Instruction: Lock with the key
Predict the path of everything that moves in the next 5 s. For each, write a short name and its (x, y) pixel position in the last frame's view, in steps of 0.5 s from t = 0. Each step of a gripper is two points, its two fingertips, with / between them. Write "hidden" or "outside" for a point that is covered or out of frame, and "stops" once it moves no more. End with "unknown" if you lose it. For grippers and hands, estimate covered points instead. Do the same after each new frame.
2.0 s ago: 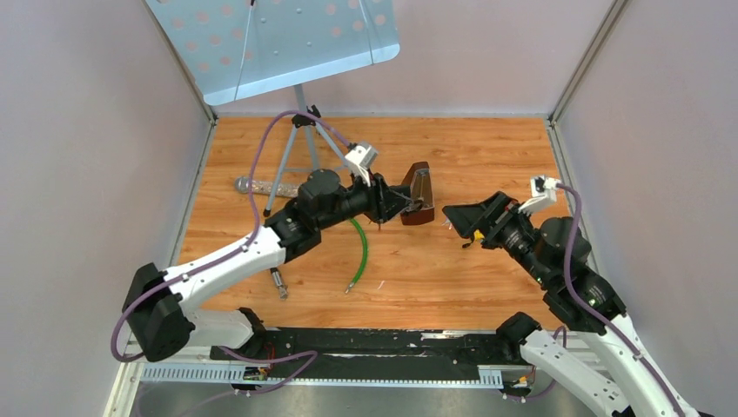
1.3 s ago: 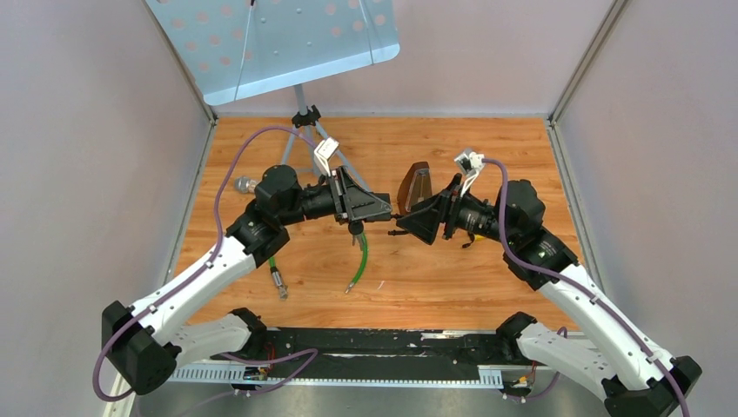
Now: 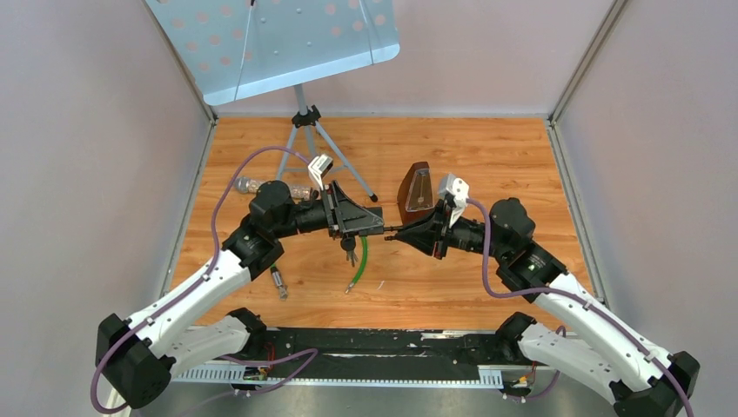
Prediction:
bunch of black-headed keys: (349, 248) (348, 259) (345, 248) (341, 250) (338, 256) (342, 251) (346, 245) (342, 248) stops
robot's left gripper: (379, 223)/(381, 220) (376, 240)/(378, 235) (372, 227)/(377, 228) (367, 232)/(371, 238) (367, 234)/(370, 241) (368, 228)/(372, 231) (378, 221)/(380, 220) (375, 226)/(377, 227) (371, 232)/(372, 236) (373, 226)/(374, 227) (372, 225)/(373, 225)
robot's right gripper: (398, 231)/(399, 228) (401, 218)/(417, 193) (409, 210)/(425, 213) (396, 211)/(402, 234) (381, 217)/(383, 229) (380, 210)/(380, 211) (384, 206)/(387, 203) (383, 222)/(392, 213) (387, 228)/(388, 227) (387, 223)/(387, 224) (385, 216)/(388, 217)

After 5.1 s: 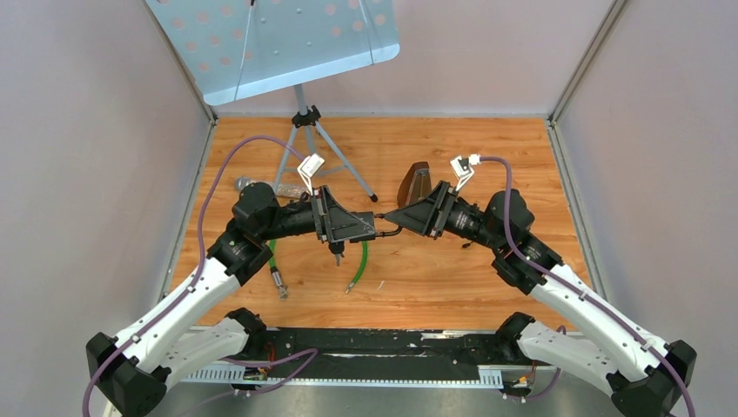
black padlock: (371, 227) (371, 227) (371, 229) (368, 226) (364, 221) (362, 220) (367, 225) (376, 236) (383, 245) (379, 238) (376, 235)
bunch of black-headed keys: (337, 251) (337, 251) (336, 252) (333, 247) (333, 243) (335, 242) (343, 246) (354, 255) (359, 262) (352, 257) (347, 254)
robot's left gripper: (372, 226)/(374, 227) (371, 228)/(373, 228) (372, 230)/(373, 232) (373, 227)/(373, 228) (370, 221)/(371, 224) (371, 222)/(375, 223) (377, 229)/(382, 230) (386, 235)/(393, 237) (389, 246)/(395, 248) (386, 236)/(389, 238) (383, 231)/(384, 234)
robot's right gripper: (387, 213)/(391, 215) (392, 220)/(395, 219) (393, 228)/(393, 228) (384, 226)/(384, 226) (371, 225)/(372, 225) (373, 224)/(374, 224) (378, 231)/(380, 231) (385, 236)/(387, 235) (392, 249)/(395, 249) (397, 241)/(399, 240) (399, 238)/(406, 233)

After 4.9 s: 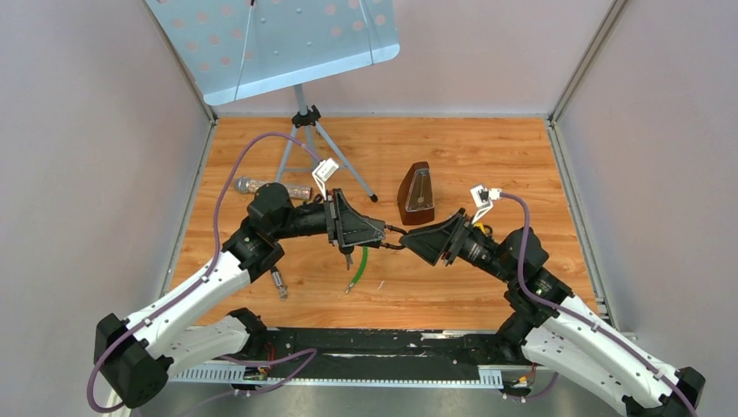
black padlock: (376, 235) (376, 238) (372, 236) (370, 232) (369, 225) (372, 227) (370, 225) (368, 220) (372, 222) (369, 239) (368, 253)
bunch of black-headed keys: (347, 253) (345, 255) (342, 254) (341, 250) (342, 245) (348, 250) (349, 250) (348, 246) (353, 246) (341, 264) (347, 279)
robot's left gripper: (383, 231)/(385, 234) (382, 234)/(383, 236) (380, 236)/(380, 239) (381, 232)/(381, 235) (383, 225)/(383, 229) (383, 227)/(385, 229) (378, 221)/(380, 220) (376, 216)/(377, 215) (361, 210)/(370, 218) (377, 229)/(376, 243) (375, 250)/(371, 260)
robot's right gripper: (399, 238)/(407, 232) (397, 246)/(397, 243) (390, 244)/(390, 244) (382, 239)/(382, 238) (380, 230)/(380, 229) (384, 234)/(391, 231) (389, 224)/(393, 224) (380, 216)/(381, 217) (385, 217)/(385, 216) (382, 233)/(382, 232) (377, 242)/(378, 241)

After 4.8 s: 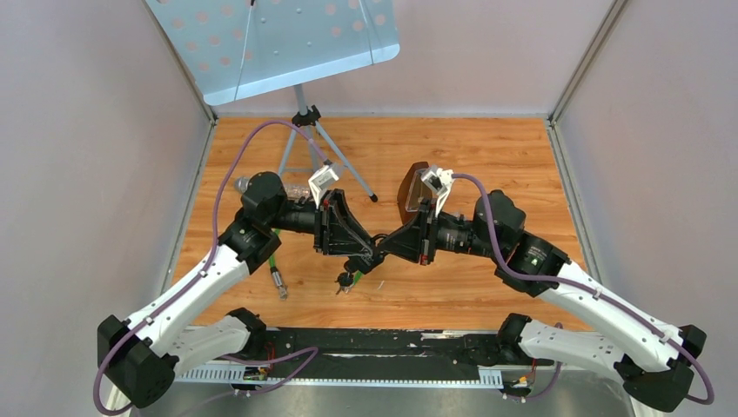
black padlock: (368, 255) (367, 250) (368, 230) (364, 201) (358, 197) (355, 197) (353, 196) (359, 205) (345, 193) (340, 190) (363, 223)
bunch of black-headed keys: (345, 281) (350, 275) (355, 258) (360, 240) (355, 240) (355, 245) (353, 248) (357, 254) (350, 271) (361, 273) (406, 259)
robot's left gripper: (375, 244)/(372, 252) (375, 256)/(372, 261) (379, 235)/(380, 240) (372, 200)/(373, 204) (367, 196)/(366, 201) (364, 195)/(362, 202) (360, 190)/(360, 195) (365, 202)/(367, 207) (350, 184)/(351, 189) (341, 180)/(341, 185) (367, 223)/(372, 224)
robot's right gripper: (378, 244)/(379, 242) (375, 242)/(375, 241) (381, 249)/(393, 227) (366, 240)/(375, 223) (345, 233)/(349, 226) (345, 229)/(346, 228) (342, 229)/(343, 228) (348, 242)/(349, 241) (329, 229)/(330, 228) (347, 271)/(347, 270) (412, 260)/(413, 260)

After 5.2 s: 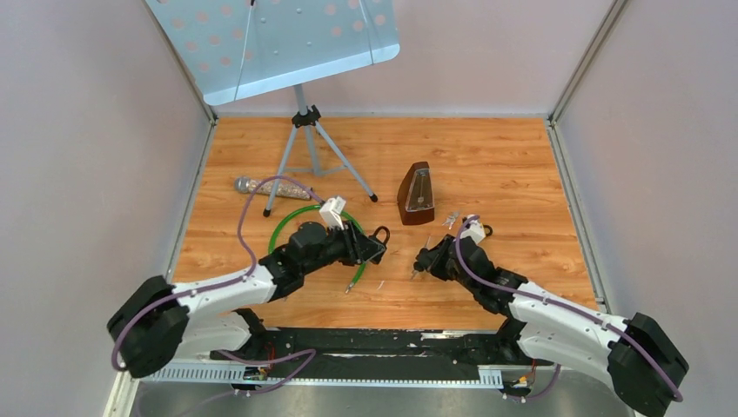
black padlock: (374, 244) (403, 250) (401, 256) stops
green cable lock: (318, 247) (318, 247) (318, 247) (318, 247) (318, 247) (319, 247) (335, 239) (339, 233) stops
robot's left gripper: (376, 245)/(382, 245) (405, 251)/(412, 251) (400, 255)/(416, 253) (359, 226)/(388, 226) (287, 244)/(320, 239) (272, 254)/(304, 247) (271, 254)/(303, 248) (285, 253)/(315, 245) (282, 251)/(311, 241) (289, 262)/(304, 255) (296, 257)/(296, 257)
robot's right gripper: (418, 258)/(419, 258) (421, 263)/(423, 264) (412, 246)/(428, 255) (406, 228)/(427, 237) (358, 240)/(378, 240) (361, 240)/(368, 239) (377, 236)/(379, 236) (384, 217)/(386, 217) (379, 216)/(381, 215) stops

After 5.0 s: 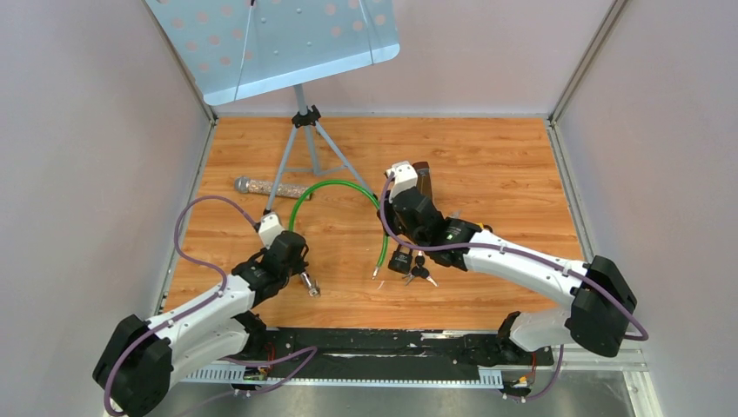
green cable lock: (338, 229) (329, 206) (333, 198) (337, 190) (339, 185) (343, 180) (336, 174) (331, 175) (326, 176) (325, 179) (314, 185)
robot's left gripper: (297, 256)/(297, 256) (288, 213)/(288, 213) (287, 198)/(287, 198) (290, 186)/(290, 186) (289, 183)/(289, 183) (302, 194)/(302, 194) (318, 197)/(318, 197) (318, 196)/(318, 196) (316, 198)/(316, 198) (315, 197)/(315, 197) (314, 204)/(314, 204)
robot's right gripper: (380, 212)/(382, 212) (375, 215)/(376, 215) (364, 221)/(374, 223) (356, 227)/(375, 229) (360, 224)/(362, 224) (359, 206)/(362, 206) (343, 197)/(346, 196) (338, 195)/(341, 193) (332, 195)/(335, 194) (332, 200)/(335, 198) (323, 205)/(327, 203)

